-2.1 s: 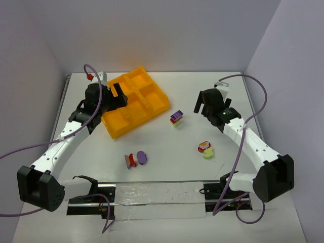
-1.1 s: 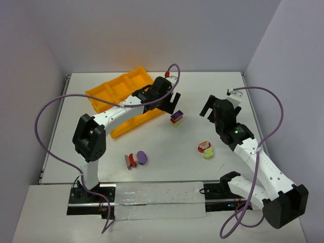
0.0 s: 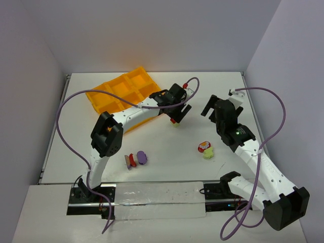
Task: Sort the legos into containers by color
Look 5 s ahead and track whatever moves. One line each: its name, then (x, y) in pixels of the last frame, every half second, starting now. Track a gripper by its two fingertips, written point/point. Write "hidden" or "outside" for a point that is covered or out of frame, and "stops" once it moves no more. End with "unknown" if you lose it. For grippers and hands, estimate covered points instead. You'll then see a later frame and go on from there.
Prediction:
purple lego brick: hidden hidden hidden (177, 115) (169, 107) (162, 99) (160, 103) (158, 103) (158, 103) (156, 102) (151, 100)
red lego brick: (176, 119) (176, 119) (176, 119) (177, 119) (171, 111) (165, 104) (163, 107) (162, 108) (162, 108) (159, 106) (154, 105)
long lime green lego brick: (177, 124) (177, 124) (177, 124) (177, 124) (175, 116) (172, 109) (170, 113) hidden hidden hidden hidden
small lime green lego brick: (176, 122) (176, 122) (176, 122) (176, 122) (172, 113) (168, 106) (167, 110) hidden hidden (167, 116) hidden
small lime green lego brick: (176, 123) (176, 123) (176, 123) (176, 123) (173, 115) (170, 108) (168, 112) hidden hidden (169, 118) hidden
robot's left gripper: (170, 112)/(180, 120) (172, 113)/(179, 119) (173, 114)/(180, 119) (175, 116)/(179, 118) (160, 101)/(164, 102) (161, 101)/(164, 101) (158, 105)/(162, 104) (158, 105)/(161, 104) (158, 104)/(161, 104) (155, 103)/(159, 103) (150, 102)/(154, 101)
robot's right gripper: (207, 107)/(224, 114) (207, 107)/(224, 114) (209, 106)/(227, 114) (211, 104)/(228, 112) (196, 106)/(213, 108) (174, 117)/(188, 108) (166, 117)/(177, 105) (162, 116)/(168, 109) (163, 115)/(167, 110) (168, 120)/(173, 116) (175, 125)/(181, 123)

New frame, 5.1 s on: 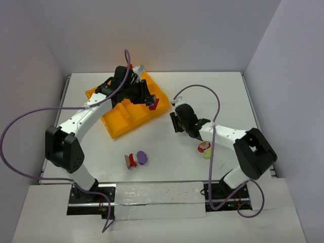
purple lego brick: (151, 100) (148, 101) (150, 103) (154, 103) (155, 101) (155, 100) (155, 100) (155, 101) (142, 93) (130, 90) (134, 105)
red lego brick: (154, 104) (151, 105) (154, 107) (158, 106) (159, 105) (160, 103) (160, 103) (161, 106) (169, 107) (183, 107) (194, 110)
robot's left gripper: (149, 102)/(153, 101) (146, 102)/(151, 101) (151, 104)/(155, 103) (153, 105)/(155, 103) (155, 101)/(156, 100) (156, 101)/(156, 100) (155, 101)/(156, 100) (155, 101)/(156, 101) (142, 94)/(144, 94) (127, 95)/(131, 92) (130, 104)/(134, 102)
robot's right gripper: (175, 125)/(181, 123) (173, 127)/(184, 124) (161, 111)/(171, 108) (169, 107)/(176, 106) (165, 108)/(168, 106) (162, 103)/(163, 102) (160, 101)/(160, 101) (159, 102)/(158, 102) (170, 112)/(170, 112) (185, 102)/(190, 103) (192, 109)/(198, 110)

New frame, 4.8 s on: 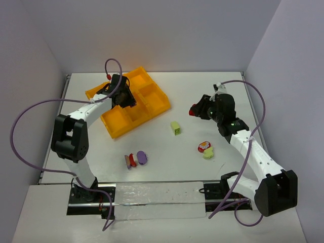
purple lego brick: (132, 103) (139, 108) (138, 110) stops
red lego brick: (193, 110) (193, 110) (175, 102) (157, 94) (151, 96) stops
long lime green lego brick: (177, 130) (177, 130) (177, 130) (177, 130) (177, 130) (177, 130) (177, 130) (177, 130) (176, 130) (176, 131) (168, 128)
small lime green lego brick: (174, 125) (174, 125) (174, 125) (174, 125) (174, 125) (174, 125) hidden hidden hidden hidden (164, 122)
small lime green lego brick: (175, 127) (175, 127) (175, 127) (175, 127) (175, 127) (175, 127) hidden hidden hidden hidden (166, 125)
robot's left gripper: (131, 104)/(135, 102) (129, 106)/(139, 101) (123, 95)/(134, 90) (114, 110)/(126, 105) (113, 113)/(125, 107) (112, 114)/(124, 109) (112, 116)/(124, 111) (112, 116)/(124, 111) (112, 117)/(124, 112) (113, 117)/(125, 112) (117, 115)/(129, 111)
robot's right gripper: (191, 108)/(197, 109) (191, 108)/(196, 109) (166, 95)/(172, 95) (153, 91)/(159, 91) (146, 93)/(156, 92) (162, 104)/(173, 102) (168, 126)/(180, 124) (169, 129)/(178, 127) (171, 129)/(179, 127) (173, 129)/(178, 128) (165, 125)/(169, 123)

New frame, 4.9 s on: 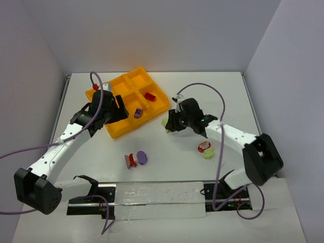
long lime green lego brick: (169, 128) (167, 128) (166, 129) (164, 131) (164, 132) (164, 133) (166, 134) (170, 135) (174, 136) stops
small lime green lego brick: (165, 122) (162, 122) (160, 123) (157, 125) (156, 124) (152, 122) (148, 118) (146, 115) (144, 113) (144, 114) (146, 118)
small lime green lego brick: (167, 125) (165, 125) (163, 126) (161, 127) (160, 127) (156, 124) (152, 120) (150, 117) (147, 114) (148, 116) (149, 119)
robot's left gripper: (116, 117)/(128, 113) (135, 109)/(143, 112) (151, 118)/(154, 124) (155, 120)/(157, 125) (158, 125)/(158, 129) (158, 126)/(158, 128) (149, 118)/(150, 120) (144, 112)/(147, 113) (142, 112)/(145, 112) (143, 114)/(146, 114) (145, 118)/(147, 119)
robot's right gripper: (166, 127)/(171, 125) (166, 127)/(168, 125) (166, 129)/(166, 127) (163, 131)/(162, 129) (162, 132)/(162, 129) (162, 133)/(162, 130) (164, 132)/(165, 130) (172, 130)/(176, 130) (172, 134)/(177, 134) (169, 122)/(176, 120) (158, 132)/(163, 124)

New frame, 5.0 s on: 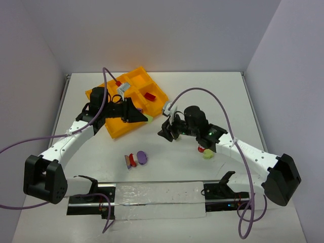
small lime green lego brick: (146, 118) (146, 118) (146, 118) (146, 118) (143, 116) (131, 111) (120, 108) hidden hidden (116, 123) (116, 123)
small lime green lego brick: (149, 119) (149, 119) (149, 119) (149, 120) (151, 122) (160, 124) (168, 125) (168, 126) hidden hidden hidden
robot's left gripper: (145, 118)/(147, 119) (146, 118)/(148, 119) (146, 119)/(148, 119) (145, 119)/(147, 119) (141, 115)/(143, 116) (132, 112)/(135, 112) (111, 110)/(116, 108) (110, 112)/(114, 110) (113, 118)/(118, 116) (114, 115)/(124, 111) (128, 109)/(137, 106)
robot's right gripper: (158, 133)/(162, 125) (149, 129)/(154, 118) (145, 124)/(149, 116) (145, 124)/(148, 117) (146, 124)/(150, 117) (158, 128)/(163, 123) (168, 125)/(174, 122) (165, 128)/(170, 125) (166, 125)/(172, 123) (168, 127)/(174, 125) (162, 124)/(167, 121)

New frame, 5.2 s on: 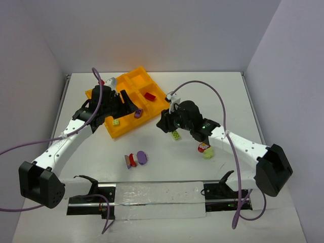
small lime green lego brick: hidden hidden hidden (158, 135) (158, 135) (158, 136) (159, 141) stops
robot's left gripper: (128, 112)/(138, 108) (122, 113)/(133, 108) (121, 116)/(134, 110) (127, 118)/(142, 116) (152, 129)/(164, 133) (156, 129)/(170, 128) (154, 136)/(168, 131) (152, 138)/(167, 132) (153, 139)/(164, 132) (152, 141)/(162, 135) (155, 141)/(162, 138)
robot's right gripper: (157, 125)/(162, 121) (153, 129)/(158, 127) (153, 138)/(161, 135) (167, 118)/(180, 115) (189, 116)/(206, 117) (186, 118)/(202, 118) (184, 119)/(200, 119) (183, 120)/(198, 119) stops

